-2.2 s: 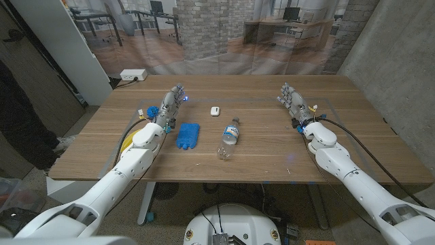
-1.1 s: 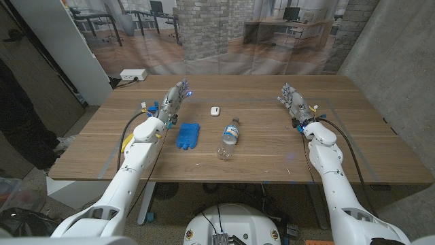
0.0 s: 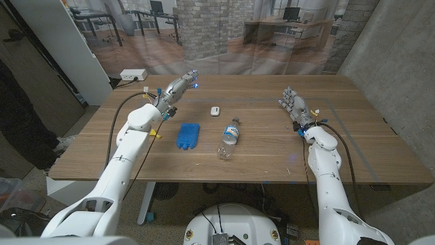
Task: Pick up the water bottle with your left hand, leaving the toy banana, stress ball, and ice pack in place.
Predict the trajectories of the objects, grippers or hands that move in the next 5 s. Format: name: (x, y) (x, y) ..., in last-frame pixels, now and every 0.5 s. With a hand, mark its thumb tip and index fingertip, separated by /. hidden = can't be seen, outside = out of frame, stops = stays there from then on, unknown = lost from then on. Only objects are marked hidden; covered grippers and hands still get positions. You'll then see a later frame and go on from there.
left robot hand: (198, 85)/(197, 73) (201, 81)/(201, 70) (203, 76)/(205, 67) (208, 75)/(210, 66) (213, 76)/(215, 66) (217, 78)/(219, 67) (218, 80)/(224, 68) (220, 83)/(228, 69) (221, 87)/(231, 73) (222, 91)/(234, 76) (221, 94)/(236, 79)
right robot hand: (279, 101)/(284, 93) (279, 100)/(285, 92) (280, 99)/(285, 91) (281, 99)/(286, 90) (282, 98)/(287, 90) (282, 98)/(288, 90) (283, 97)/(289, 89) (283, 96)/(289, 89) stops

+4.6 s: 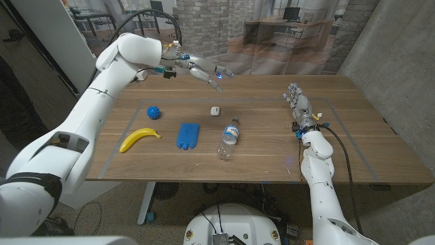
left robot hand: (222, 91)/(235, 76) (220, 94)/(237, 80) (219, 96)/(239, 83) (219, 98)/(241, 87) (218, 99)/(246, 90) (217, 101)/(250, 94) (217, 104)/(252, 101) (217, 107)/(252, 106) (217, 109)/(251, 111) (217, 111)/(249, 115) (216, 113)/(247, 118)

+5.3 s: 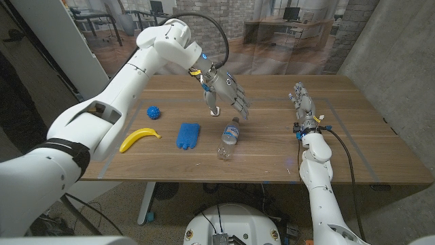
left robot hand: (216, 114)/(246, 119) (215, 117)/(243, 124) (214, 119)/(242, 126) (214, 121)/(242, 128) (214, 124)/(241, 130) (213, 125)/(240, 132) (213, 126)/(239, 132) (212, 128)/(238, 134) (211, 129)/(236, 137) stops

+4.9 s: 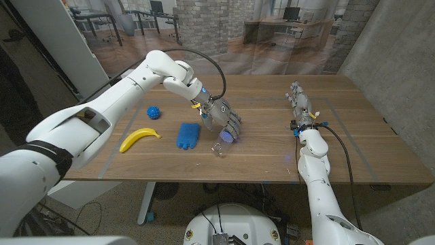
clear plastic water bottle: (226, 137) (225, 136) (222, 135) (220, 133) (221, 131) (222, 131) (223, 127) (225, 123) (228, 117) (230, 112) (231, 108)
left robot hand: (213, 131)/(237, 140) (213, 131)/(235, 139) (214, 129)/(232, 137) (214, 127)/(229, 134) (215, 126)/(229, 131) (215, 126)/(230, 131) (217, 122)/(231, 126) (219, 118)/(233, 120) (221, 113)/(235, 115) (223, 108)/(237, 110) (225, 103)/(238, 104)

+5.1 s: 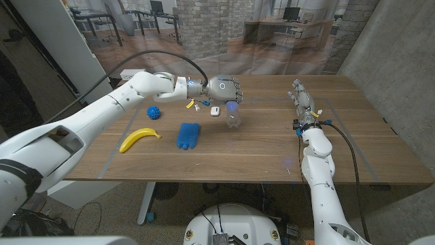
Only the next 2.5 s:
clear plastic water bottle: (232, 107) (233, 102) (234, 97) (236, 92) (237, 88) (239, 85)
left robot hand: (225, 102)/(239, 103) (226, 97)/(240, 98) (227, 92)/(241, 92) (228, 89)/(242, 86) (229, 86)/(243, 81) (230, 83)/(244, 78)

